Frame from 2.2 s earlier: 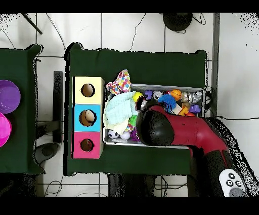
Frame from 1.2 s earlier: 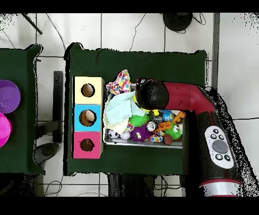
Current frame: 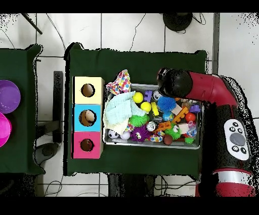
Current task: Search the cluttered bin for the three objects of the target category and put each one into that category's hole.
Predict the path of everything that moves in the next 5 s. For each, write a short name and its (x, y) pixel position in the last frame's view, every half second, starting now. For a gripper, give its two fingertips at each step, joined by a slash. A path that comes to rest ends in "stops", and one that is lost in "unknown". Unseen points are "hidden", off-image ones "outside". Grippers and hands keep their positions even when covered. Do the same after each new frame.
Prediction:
blue spiky ball: (167, 103) (166, 103) (166, 104) (165, 105) hidden hidden (158, 106) hidden hidden (144, 97) (146, 95)
gripper: (168, 73)/(176, 76) (173, 85)/(181, 88) (171, 91)/(179, 94) (163, 98)/(170, 101) (163, 103)/(170, 105) (170, 106)/(170, 106) (165, 108)/(165, 108) (149, 105)/(149, 105) (140, 97)/(147, 99) (141, 99)/(148, 101) (144, 100)/(152, 103)

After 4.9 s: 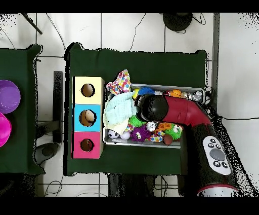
gripper: (143, 100)/(151, 103) (152, 98)/(160, 101) (171, 100)/(179, 104) (184, 103)/(192, 107) (191, 107)/(199, 111) (193, 108)/(201, 112) (192, 111)/(199, 115) (190, 112)/(197, 116) (183, 116)/(190, 120) (174, 123)/(181, 126) (169, 123)/(176, 126)

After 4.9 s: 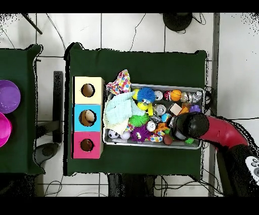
green spiky ball with eyes: (172, 132) (172, 132) (172, 132) hidden (172, 131) (173, 130) (173, 130) (173, 129) (172, 126) (170, 123) hidden
orange toy block: (161, 127) (161, 127) (161, 127) (162, 127) (162, 127) (162, 127) (163, 126) (163, 126) (162, 124) (159, 122) (154, 119)
gripper: (170, 123)/(177, 126) (169, 122)/(176, 125) (171, 125)/(178, 128) (171, 129)/(178, 131) (166, 132)/(173, 134) (168, 132)/(175, 133) (178, 133)/(178, 133) (173, 131)/(173, 131) (170, 127)/(170, 127) (169, 124)/(169, 124) (161, 118)/(161, 118)

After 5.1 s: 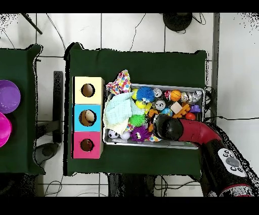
green spiky ball with eyes: hidden hidden hidden hidden (151, 110) (150, 107) (149, 104) (150, 105) (152, 107) stops
orange toy block: (153, 119) (150, 118) (149, 118) (147, 116) (144, 114) (143, 113) (142, 113) (144, 114) (147, 116) stops
silver can: (147, 123) (146, 123) (146, 123) hidden hidden hidden hidden hidden hidden (154, 127) (154, 127)
gripper: (159, 117)/(159, 117) (157, 116)/(157, 116) (156, 114)/(156, 114) (151, 112)/(151, 112) (145, 109)/(145, 109) (143, 108)/(143, 108) (144, 106)/(144, 106) (151, 109)/(151, 109) (158, 111)/(158, 111) (160, 108)/(166, 112) (173, 110)/(180, 115)

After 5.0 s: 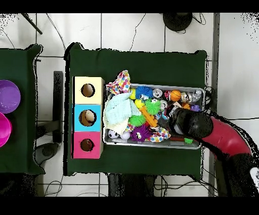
gripper: (171, 110)/(177, 114) (189, 116)/(195, 121) (187, 121)/(194, 126) (185, 122)/(191, 126) (185, 120)/(191, 124) (184, 118)/(191, 122) (189, 116)/(196, 120) (186, 112)/(193, 116) (172, 112)/(179, 116) (160, 112)/(167, 115) (151, 111)/(158, 113)

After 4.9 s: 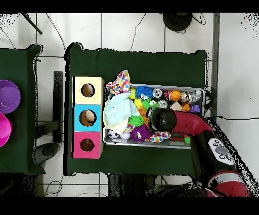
gripper: (152, 111)/(159, 113) (151, 109)/(158, 111) (148, 108)/(154, 111) (143, 107)/(150, 110) (139, 104)/(146, 107) (137, 104)/(144, 107) (137, 107)/(144, 110) (138, 109)/(145, 112) (138, 110)/(145, 114) (134, 114)/(140, 118) (137, 117)/(137, 117)

